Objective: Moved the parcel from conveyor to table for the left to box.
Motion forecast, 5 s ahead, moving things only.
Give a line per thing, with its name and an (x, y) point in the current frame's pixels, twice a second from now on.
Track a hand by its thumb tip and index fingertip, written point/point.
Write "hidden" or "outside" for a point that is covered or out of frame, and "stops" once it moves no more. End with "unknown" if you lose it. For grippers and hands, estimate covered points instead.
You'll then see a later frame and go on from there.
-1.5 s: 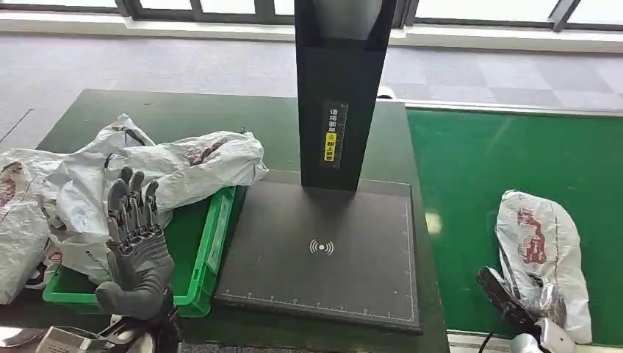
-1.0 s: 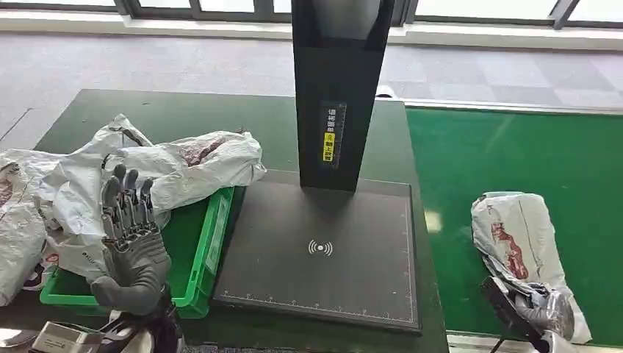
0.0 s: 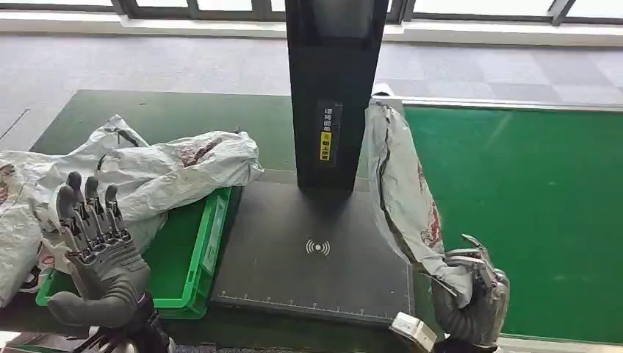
white plastic parcel with red print: (409, 200) (404, 212) (400, 225) (397, 232) (397, 232) (396, 231) (361, 226) (325, 221) (290, 216) (306, 212) (321, 208)
left robot hand: (53, 303)/(65, 188) (75, 290)/(88, 184) (97, 277)/(111, 181) (115, 267)/(128, 177) (123, 262)/(138, 173) (132, 256)/(148, 169) (130, 257)/(142, 167) (127, 258)/(136, 165) (125, 258)/(130, 164) (136, 256)/(136, 161) (147, 253)/(142, 159)
right robot hand: (437, 283)/(447, 259) (428, 290)/(448, 253) (419, 298)/(450, 247) (414, 301)/(452, 243) (413, 297)/(457, 242) (413, 293)/(461, 241) (368, 291)/(409, 233) (324, 289)/(357, 226) (279, 288)/(305, 218) (298, 281)/(329, 209) (317, 273)/(352, 200)

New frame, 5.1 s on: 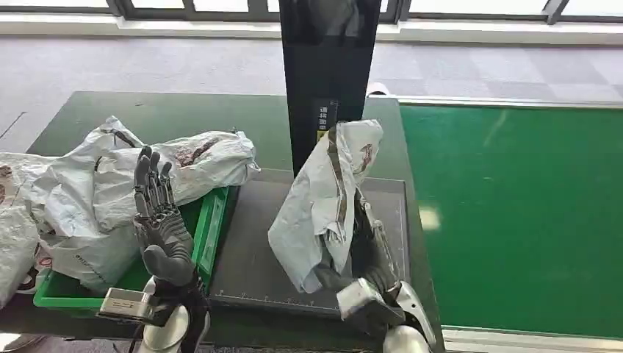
white plastic parcel with red print: (324, 207) (313, 201) (302, 195) (302, 194) (300, 188) (300, 190) (298, 202) (300, 209) stops
left robot hand: (149, 253)/(143, 158) (163, 252)/(160, 156) (177, 251)/(177, 154) (250, 226)/(257, 146) (274, 193)/(283, 136) (260, 185)/(266, 137) (262, 193)/(267, 160) (269, 199)/(277, 173) (273, 200)/(282, 175) stops
right robot hand: (320, 272)/(357, 198) (357, 283)/(376, 208) (393, 295)/(395, 218) (415, 312)/(432, 215) (404, 323)/(405, 190) (355, 310)/(380, 183) (338, 300)/(376, 182) (338, 297)/(380, 181) stops

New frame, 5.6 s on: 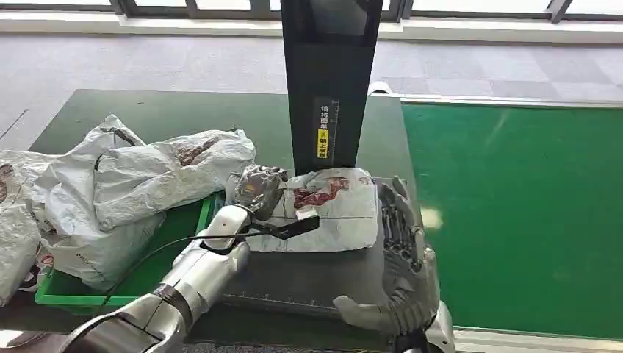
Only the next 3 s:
white plastic parcel with red print: (306, 211) (285, 147) (230, 133) (175, 119) (161, 126) (158, 139) (156, 147)
left robot hand: (275, 198)/(285, 175) (229, 159)/(228, 137) (181, 144)/(176, 123) (134, 129)/(125, 109) (128, 146)/(98, 119) (132, 171)/(78, 134) (134, 186)/(65, 143)
right robot hand: (338, 302)/(386, 186) (367, 335)/(430, 232) (361, 335)/(421, 228) (355, 335)/(411, 224) (354, 329)/(404, 218) (353, 321)/(397, 212) (352, 316)/(393, 209)

